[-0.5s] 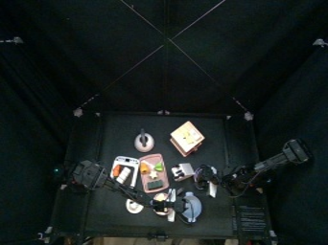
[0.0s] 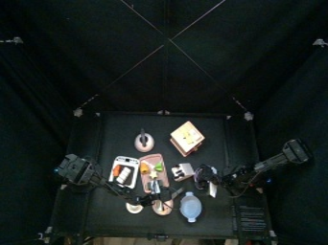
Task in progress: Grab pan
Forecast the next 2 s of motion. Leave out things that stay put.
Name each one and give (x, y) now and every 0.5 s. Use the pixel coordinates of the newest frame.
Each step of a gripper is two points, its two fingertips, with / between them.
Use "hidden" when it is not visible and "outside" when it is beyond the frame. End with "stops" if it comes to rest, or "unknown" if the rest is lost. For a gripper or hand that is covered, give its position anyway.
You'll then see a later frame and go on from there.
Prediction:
small pink pan with gray handle: (164, 203) (164, 203) (164, 203) (163, 202) (161, 209)
light blue two-handled pot: (191, 207) (191, 207) (191, 207) (191, 207) (194, 214)
robot's left gripper: (170, 191)/(172, 202) (159, 195)/(161, 205) (156, 196)/(159, 205) (155, 197)/(157, 206) (156, 199)/(157, 204)

